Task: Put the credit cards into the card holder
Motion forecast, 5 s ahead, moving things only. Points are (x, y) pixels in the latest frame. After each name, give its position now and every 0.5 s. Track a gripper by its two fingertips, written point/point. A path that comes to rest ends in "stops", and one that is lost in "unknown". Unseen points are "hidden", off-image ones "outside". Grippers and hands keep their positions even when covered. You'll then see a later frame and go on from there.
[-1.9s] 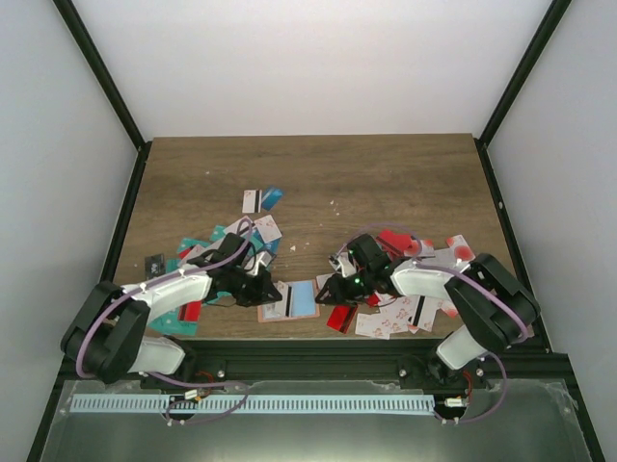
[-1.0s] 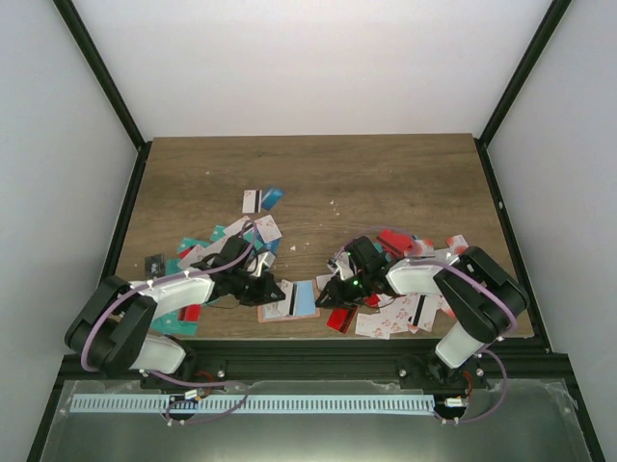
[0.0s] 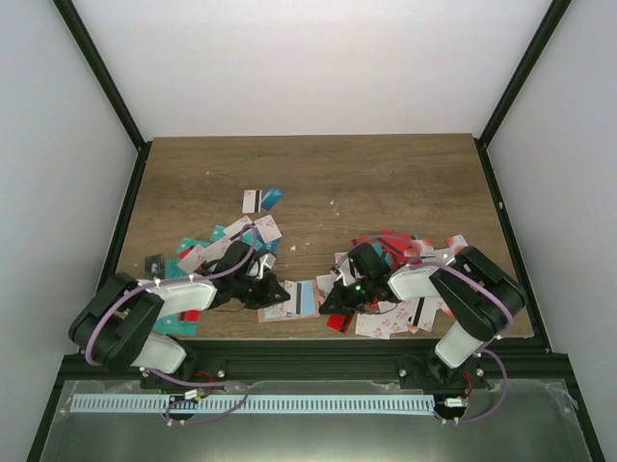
robot's right gripper: (320, 312)/(320, 312) (318, 313)/(318, 313) (318, 313)/(318, 313) (319, 312)/(319, 313) (318, 308)/(318, 308) (305, 299)/(308, 300) (298, 300)/(304, 301) stops

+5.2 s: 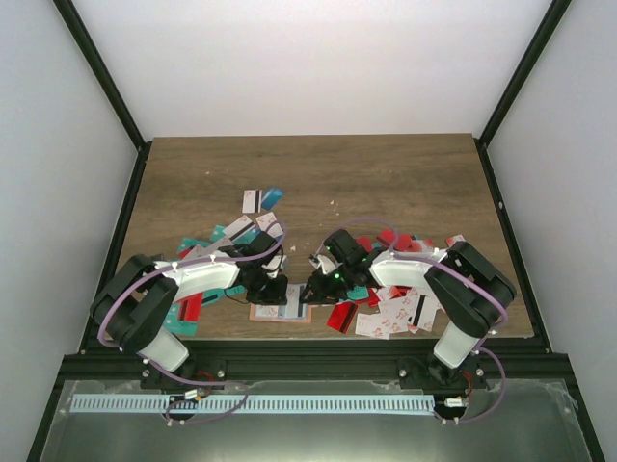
robot's left gripper: (286, 303)/(286, 303) (286, 303)/(286, 303) (286, 303)/(286, 303) (283, 294)/(283, 294) (257, 286)/(258, 286) (256, 292)/(257, 291) (280, 297)/(282, 297) (273, 298)/(276, 298) (270, 296)/(275, 296) (300, 278)/(307, 278) (340, 278)/(349, 281)
robot's right gripper: (300, 301)/(307, 302) (300, 301)/(307, 302) (296, 299)/(302, 300) (289, 297)/(296, 298) (264, 296)/(273, 296) (262, 289)/(273, 289) (288, 302)/(301, 301) (294, 303)/(305, 303) (298, 300)/(310, 300) (328, 279)/(345, 283) (371, 287)/(395, 301)

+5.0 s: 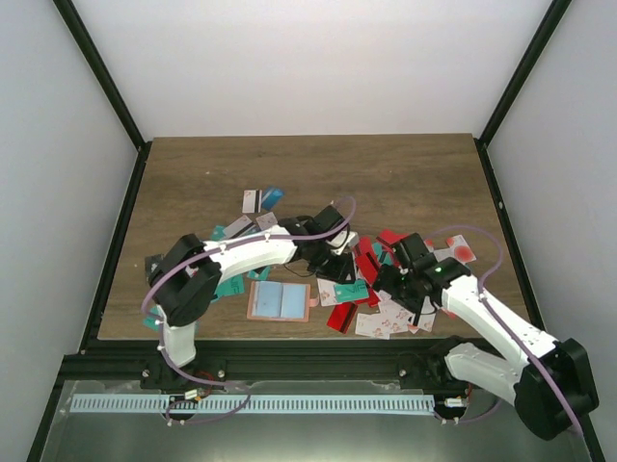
robot's left gripper: (342, 277)/(353, 280) (358, 264)/(362, 265) (358, 267)/(359, 267) (357, 266)/(357, 266) (356, 268)/(356, 268) (368, 268)/(368, 268) (363, 275)/(364, 275) (363, 277)/(363, 277) (361, 276)/(362, 276) (360, 273)/(360, 273) (340, 241)/(348, 241)
robot's right gripper: (374, 284)/(399, 299) (376, 266)/(397, 281) (368, 253)/(388, 264) (364, 254)/(379, 260) (369, 243)/(386, 249) (370, 252)/(386, 259) (372, 256)/(383, 262) (372, 256)/(377, 259) (370, 271)/(374, 273) (373, 273)/(374, 273) (369, 250)/(369, 251)

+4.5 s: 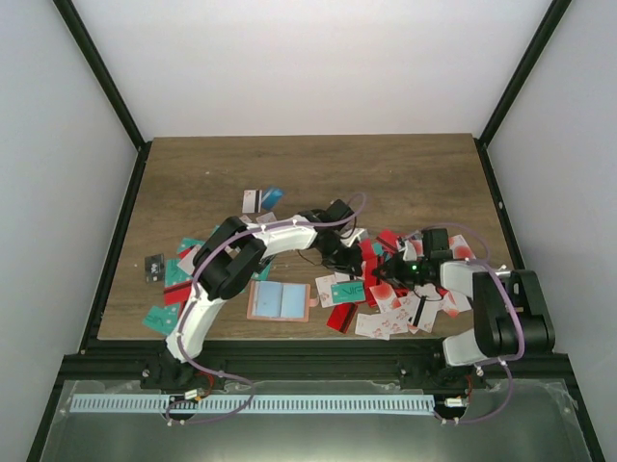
red card with black stripe: (371, 271) (363, 263) (354, 254) (347, 247) (344, 247) (330, 260) (304, 284) (293, 297) (296, 301) stops
robot's left gripper: (359, 273)/(359, 273) (339, 240)/(347, 240) (337, 236)/(345, 236) (342, 234)/(342, 234) (338, 233)/(338, 233) (317, 236)/(329, 236) (246, 277)/(266, 274) (245, 300)/(255, 298) (256, 297)/(261, 296) stops
robot's right gripper: (374, 272)/(374, 273) (368, 250)/(368, 250) (348, 250)/(348, 250) (346, 250)/(346, 251) (346, 251)/(346, 251) (335, 257)/(335, 257) (302, 293)/(303, 293) (294, 299)/(295, 299) (298, 303)/(298, 303) stops

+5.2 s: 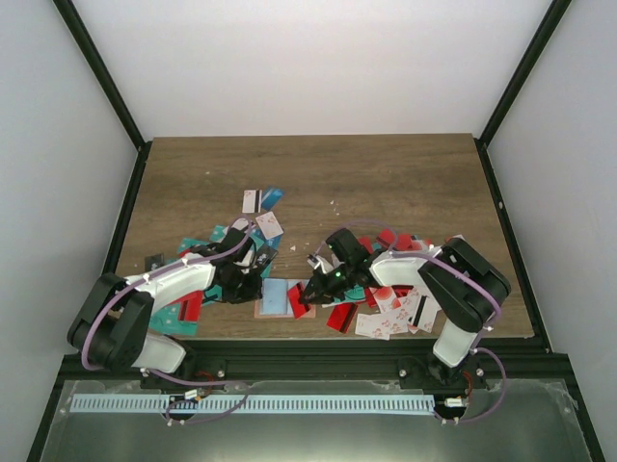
red card with black stripe: (299, 300) (297, 296) (296, 294) (295, 293) (292, 292) (293, 292) (294, 292) (290, 292) (288, 292) stops
robot's right gripper: (300, 302)/(300, 302) (298, 298)/(298, 298) (297, 290)/(297, 290) (297, 293)/(297, 293) (295, 294)/(296, 294) (299, 291)/(300, 291) (297, 294)/(298, 294) (293, 293)/(293, 293) (291, 292)/(292, 292) (289, 292)/(289, 292) (285, 293)/(285, 293)

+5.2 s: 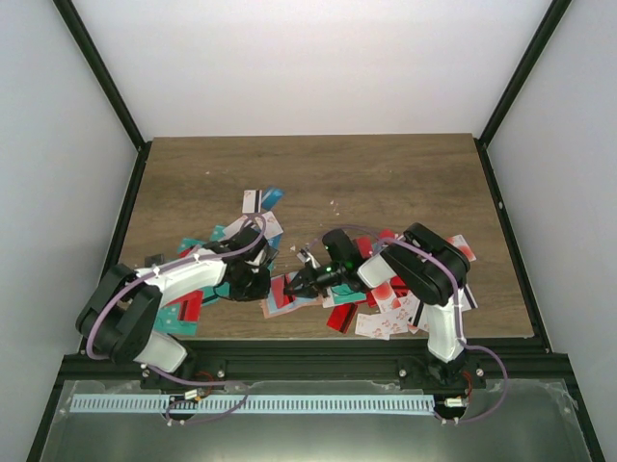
pink card holder with blue sleeves: (291, 294) (290, 295) (289, 295) (289, 296) (291, 296) (291, 296) (291, 295) (285, 294) (281, 293) (278, 291) (277, 291)
red card with black stripe: (282, 292) (282, 293) (281, 295) (283, 295) (284, 295) (283, 295) (282, 294) (275, 293) (272, 292) stops
robot's left gripper: (265, 297)/(266, 296) (262, 298)/(267, 297) (262, 299)/(268, 298) (264, 299)/(273, 297) (265, 298)/(272, 297) (267, 297)/(272, 296) (265, 297)/(273, 296) (254, 298)/(263, 297) (245, 296)/(258, 294) (239, 301)/(247, 299) (240, 299)/(248, 299)
robot's right gripper: (284, 293)/(284, 293) (283, 295)/(283, 295) (283, 297)/(284, 298) (281, 298)/(284, 300) (277, 297)/(288, 300) (286, 301)/(293, 302) (290, 302)/(290, 302) (284, 301)/(284, 301) (281, 300)/(281, 300) (277, 297)/(278, 297) (277, 297)/(277, 297)

